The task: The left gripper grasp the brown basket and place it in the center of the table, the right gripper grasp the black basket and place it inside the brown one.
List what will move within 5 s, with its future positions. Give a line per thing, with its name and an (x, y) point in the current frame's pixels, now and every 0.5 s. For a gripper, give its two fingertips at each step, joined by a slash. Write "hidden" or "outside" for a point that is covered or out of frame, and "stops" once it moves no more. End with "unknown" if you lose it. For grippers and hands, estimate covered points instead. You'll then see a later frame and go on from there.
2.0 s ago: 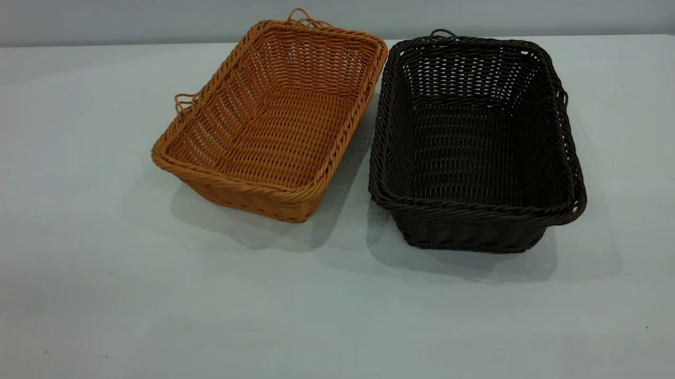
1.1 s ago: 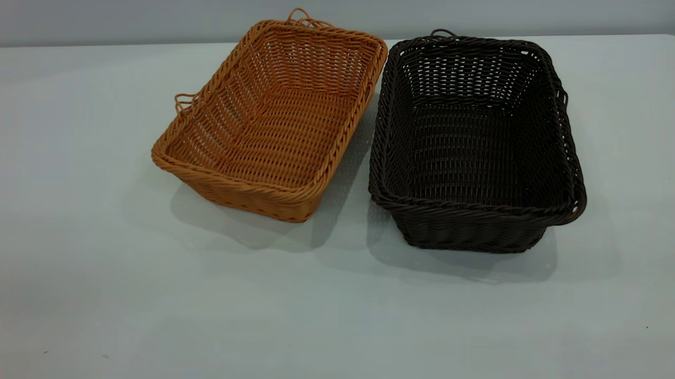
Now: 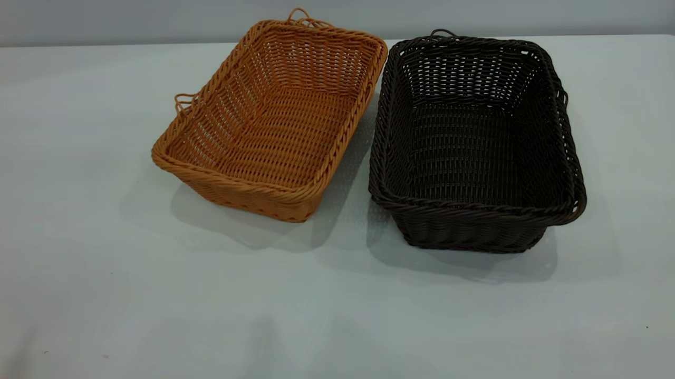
brown wicker basket: (271, 121) (271, 121) (271, 121) (271, 121) (266, 95) (259, 61) (256, 55) (236, 41) (245, 83) (328, 173) (336, 199)
black wicker basket: (476, 143) (476, 143) (476, 143) (476, 143) (476, 143) (476, 143) (464, 129) (457, 112) (564, 44) (565, 46) (554, 53)
robot's left gripper: outside outside (161, 39)/(202, 48) (200, 84)/(235, 92) (223, 88)/(228, 89) outside outside outside (221, 12)/(225, 15) (348, 136)/(347, 141) (353, 125)/(354, 147)
robot's right gripper: outside outside outside outside (574, 118)/(632, 153) (472, 184)/(510, 235) (467, 180)/(497, 223) (536, 164)/(541, 169) outside outside outside

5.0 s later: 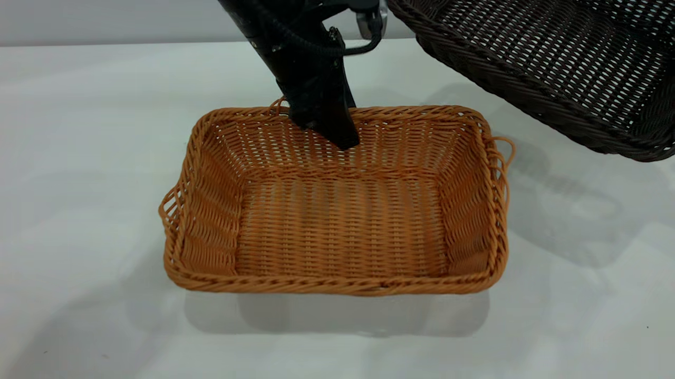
black wicker basket: (554, 53) (558, 26) (477, 55) (355, 123) (332, 146) (337, 162) (339, 170) stops
robot's left gripper: (353, 125)/(354, 147) (332, 53)/(353, 72) outside outside outside outside outside outside outside stops
robot's right gripper: outside outside (639, 26)/(644, 31) (495, 81)/(501, 84) (473, 117)/(479, 120) (467, 121)/(485, 129) (485, 5)/(527, 26) outside stops

